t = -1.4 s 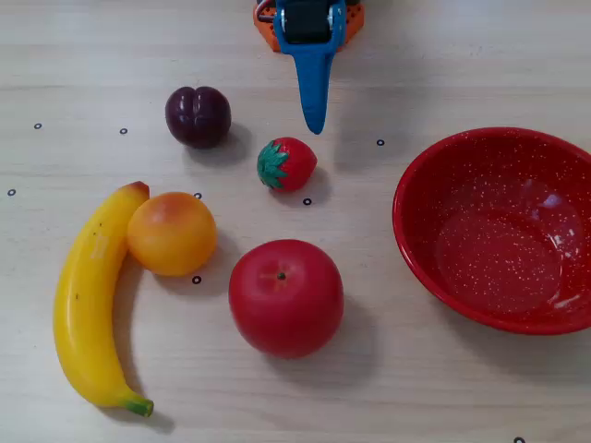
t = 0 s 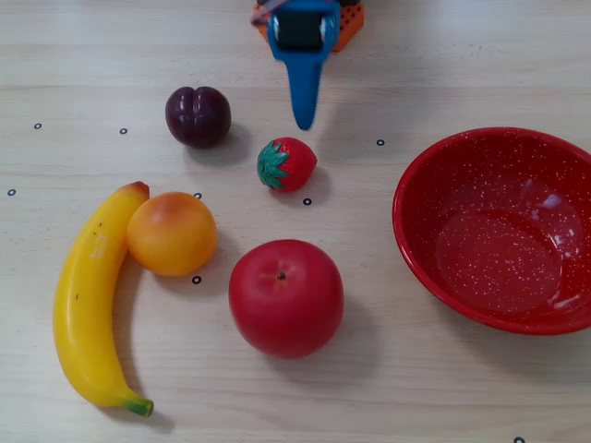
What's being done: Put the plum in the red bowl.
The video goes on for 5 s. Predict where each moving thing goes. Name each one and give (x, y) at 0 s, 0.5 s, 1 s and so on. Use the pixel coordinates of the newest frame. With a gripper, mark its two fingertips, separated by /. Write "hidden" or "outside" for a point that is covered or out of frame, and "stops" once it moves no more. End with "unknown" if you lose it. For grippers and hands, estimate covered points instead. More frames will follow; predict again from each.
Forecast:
dark purple plum: (199, 117) (199, 117) (199, 117) (199, 117) (199, 117) (199, 117) (199, 118) (200, 119) (220, 115) (333, 98) (446, 82)
blue robot gripper: (305, 128)/(305, 118) (212, 80)/(217, 69) (117, 103)/(147, 64) (164, 111)/(170, 63) (201, 123)/(189, 68) (203, 151)/(188, 90) (209, 160)/(191, 99) (209, 162)/(192, 102) (234, 156)/(213, 100) (364, 140)/(316, 89) (494, 124)/(418, 79)

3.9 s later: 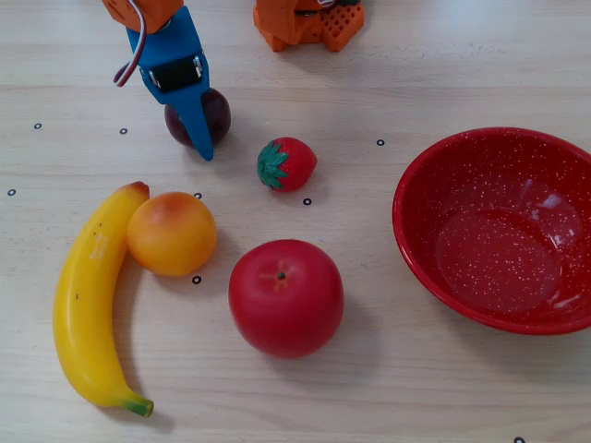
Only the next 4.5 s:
dark purple plum: (198, 118) (310, 102) (423, 85) (513, 90) (511, 177) (525, 266) (533, 261) (540, 260) (547, 265) (550, 267)
blue robot gripper: (208, 159)/(192, 102) (338, 143)/(295, 92) (468, 127)/(398, 81) (568, 133)/(481, 89) (551, 227)/(483, 173) (589, 226)/(488, 175) (442, 136)/(402, 108) (337, 77)/(335, 65) (298, 65)/(298, 57) (287, 91)/(288, 83)

